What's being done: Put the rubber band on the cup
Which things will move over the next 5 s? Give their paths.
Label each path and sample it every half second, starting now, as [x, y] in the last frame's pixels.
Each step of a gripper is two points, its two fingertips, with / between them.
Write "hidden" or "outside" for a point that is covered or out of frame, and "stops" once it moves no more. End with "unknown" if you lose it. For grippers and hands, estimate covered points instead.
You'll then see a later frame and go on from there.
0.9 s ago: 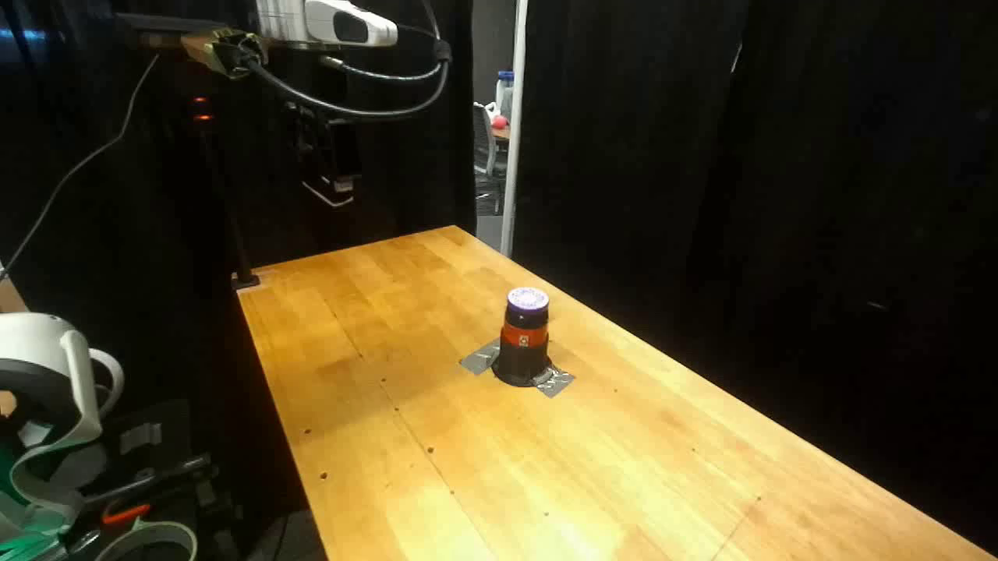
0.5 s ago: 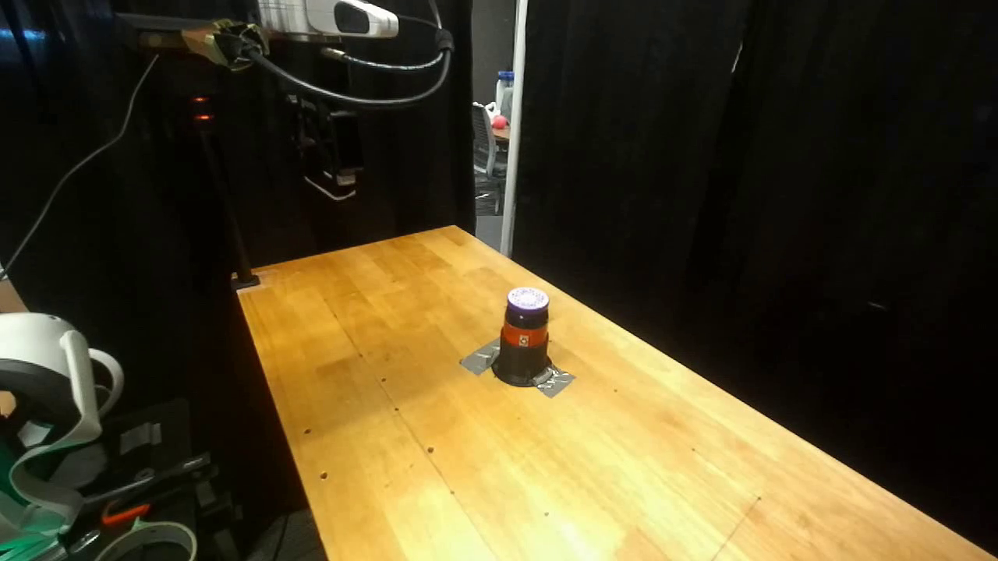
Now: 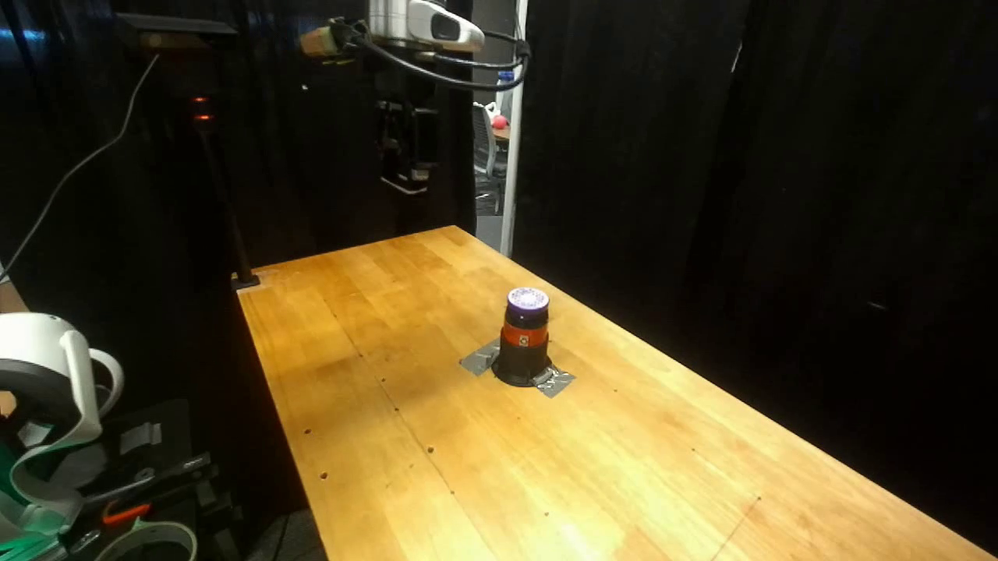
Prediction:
white rubber band: [404, 184] [466, 230] [528, 276] [534, 292] [530, 304] [533, 306] [536, 309] [535, 309] [530, 308] [526, 310] [522, 313]
gripper: [420, 197]/[395, 182] [510, 241]/[485, 221] [550, 292]/[525, 267] [546, 307]/[522, 280] [541, 322]/[519, 293] [542, 325]/[520, 295] [551, 324]/[531, 295] [553, 326]/[535, 298] [533, 327]/[513, 300] stops

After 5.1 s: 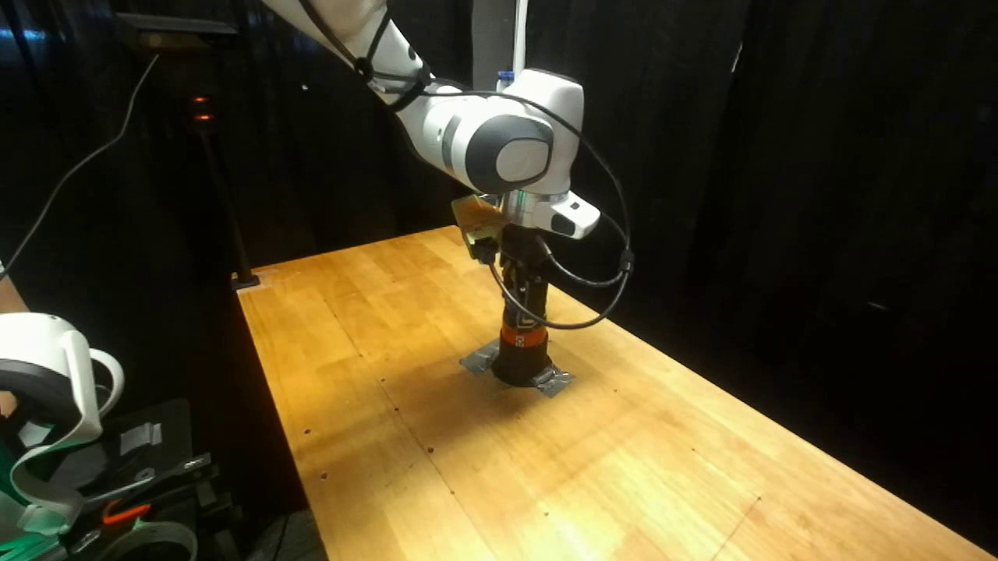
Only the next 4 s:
gripper: [523, 331]/[508, 298] [501, 335]/[487, 302] [494, 332]/[488, 315] [500, 323]/[499, 321] [510, 311]/[509, 307] [499, 292]/[498, 289] [499, 284]/[499, 281] [480, 284]/[476, 271] [447, 287]/[438, 257]

